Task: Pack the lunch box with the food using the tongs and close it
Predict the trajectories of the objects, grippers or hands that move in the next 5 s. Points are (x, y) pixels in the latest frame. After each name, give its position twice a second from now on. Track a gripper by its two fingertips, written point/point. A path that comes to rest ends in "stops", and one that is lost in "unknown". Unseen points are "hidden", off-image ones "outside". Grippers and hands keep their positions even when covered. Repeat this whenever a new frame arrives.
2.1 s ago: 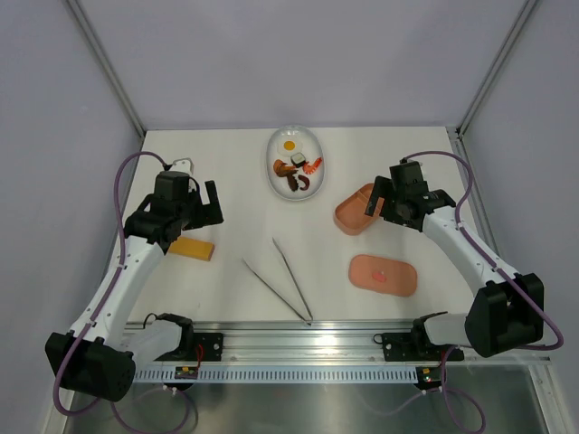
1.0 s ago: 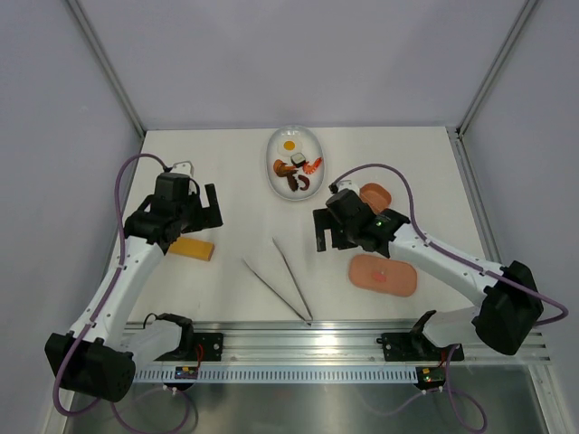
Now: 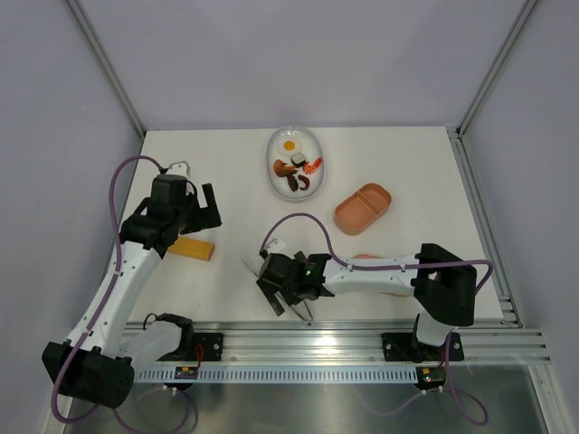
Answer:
metal tongs: (284, 284) (282, 282) (287, 265) (288, 259) (292, 252) (304, 214) (312, 173) (309, 166) stops
right gripper: (280, 314)/(295, 303) (283, 309)/(295, 301) (290, 294)/(302, 286) (287, 289)/(301, 281) (292, 274)/(303, 268) (304, 229)/(315, 225) (312, 181)/(323, 178) (304, 170)/(316, 167) stops

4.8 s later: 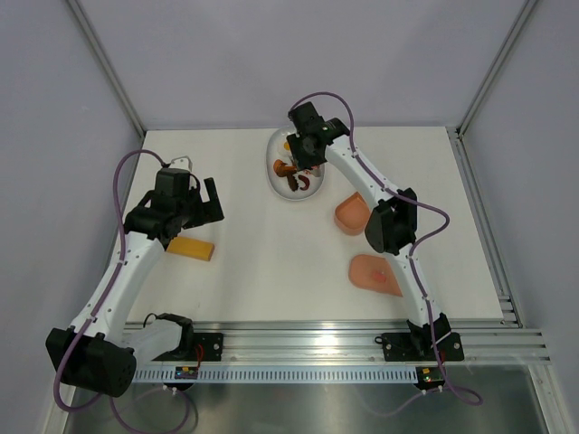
metal tongs: (307, 166) (307, 165) (307, 158) (307, 156) (324, 164) (362, 184) (380, 198) (381, 205) stops
sushi roll piece: (299, 159) (299, 158) (299, 151) (298, 146) (313, 150) (354, 168) hidden hidden hidden hidden hidden
right gripper: (300, 169)/(312, 165) (302, 169)/(312, 165) (303, 164)/(313, 161) (304, 162)/(314, 160) (322, 172)/(332, 170) (358, 195)/(368, 195) (375, 209)/(385, 210) (374, 214)/(385, 215) stops

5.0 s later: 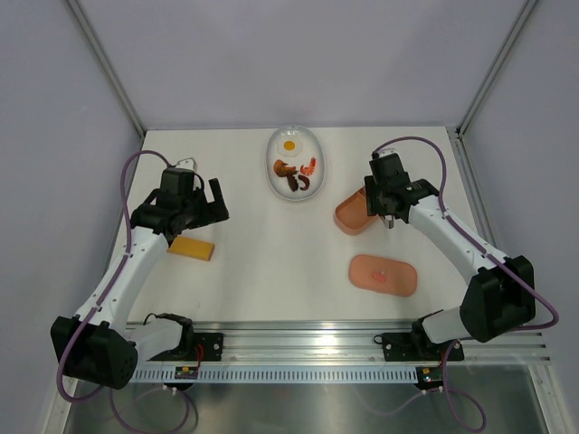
metal tongs: (381, 203) (382, 194) (346, 184) (324, 185) (319, 189) (316, 191) (315, 187) (317, 184) (337, 177) (373, 203) (376, 222)
dark red octopus tentacle: (304, 183) (304, 183) (304, 183) (304, 183) (304, 183) (304, 183) (303, 183) (305, 179) (319, 166) (356, 188) (362, 213)
right gripper: (370, 215)/(385, 215) (375, 208)/(389, 209) (342, 196)/(355, 196) (318, 190)/(332, 189) (316, 194)/(329, 192) (314, 196)/(326, 194) (314, 193)/(324, 190) (316, 189)/(326, 187) (335, 187)/(345, 186) (368, 214)/(378, 215) (370, 232)/(380, 232)

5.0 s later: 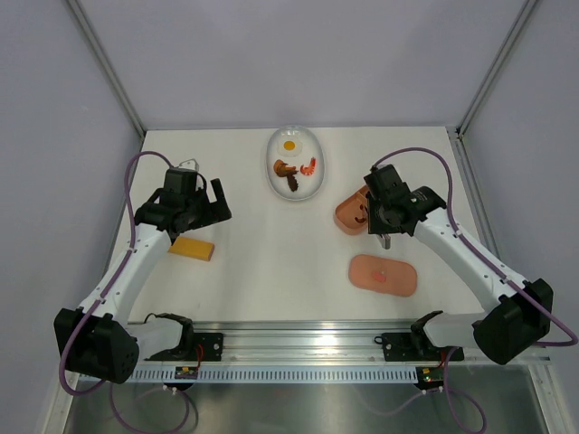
metal tongs: (376, 223) (372, 223) (371, 222) (364, 205) (349, 184) (329, 167) (320, 168) (316, 173) (312, 175) (315, 167) (319, 159)
orange shrimp: (308, 167) (308, 167) (308, 167) (308, 167) (308, 167) (308, 167) (308, 167) (308, 168) (307, 169) (307, 162) (308, 154)
right gripper: (370, 233)/(380, 233) (364, 232)/(375, 232) (361, 231)/(375, 231) (357, 215)/(370, 216) (342, 193)/(355, 193) (321, 176)/(334, 176) (312, 175)/(325, 175) (308, 177)/(321, 177) (305, 178)/(315, 177) (308, 172)/(318, 171) (313, 166)/(323, 165)

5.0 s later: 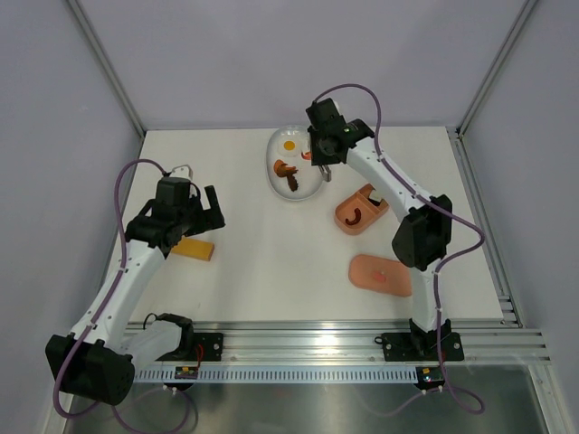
metal tongs: (319, 159) (336, 181) (353, 203) (364, 218) (360, 215) (357, 213) (353, 211) (350, 208) (347, 206) (343, 204) (340, 201)
orange shrimp: (308, 154) (325, 175) (342, 197) (353, 212) stops
right gripper: (313, 165)/(323, 165) (331, 188)/(340, 188) (348, 211)/(358, 212) (359, 226)/(369, 227) (355, 224)/(365, 225) (352, 221)/(362, 222) (349, 219)/(359, 219) (345, 216)/(356, 216) (342, 214)/(353, 213) (339, 211)/(349, 210) (335, 209)/(346, 208)

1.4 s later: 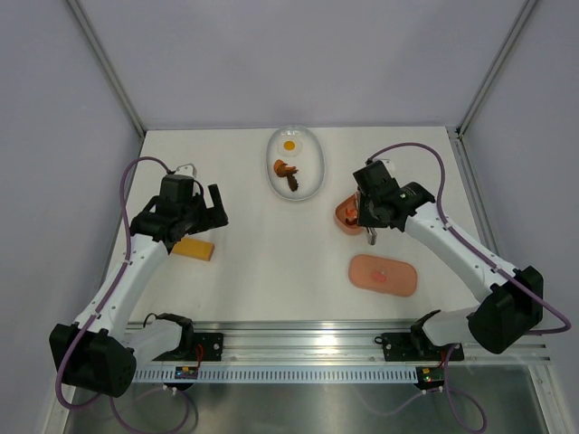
metal tongs: (365, 218) (361, 216) (358, 213) (354, 211) (351, 209) (347, 206) (344, 204) (340, 202) (337, 199) (333, 197) (330, 195)
right gripper: (359, 227)/(369, 228) (356, 224)/(366, 225) (352, 222)/(363, 222) (349, 219)/(360, 219) (346, 217)/(356, 217) (342, 214)/(353, 214) (339, 212)/(350, 211) (336, 209)/(347, 208) (332, 206)/(344, 205) (329, 204)/(340, 202) (326, 201)/(337, 200)

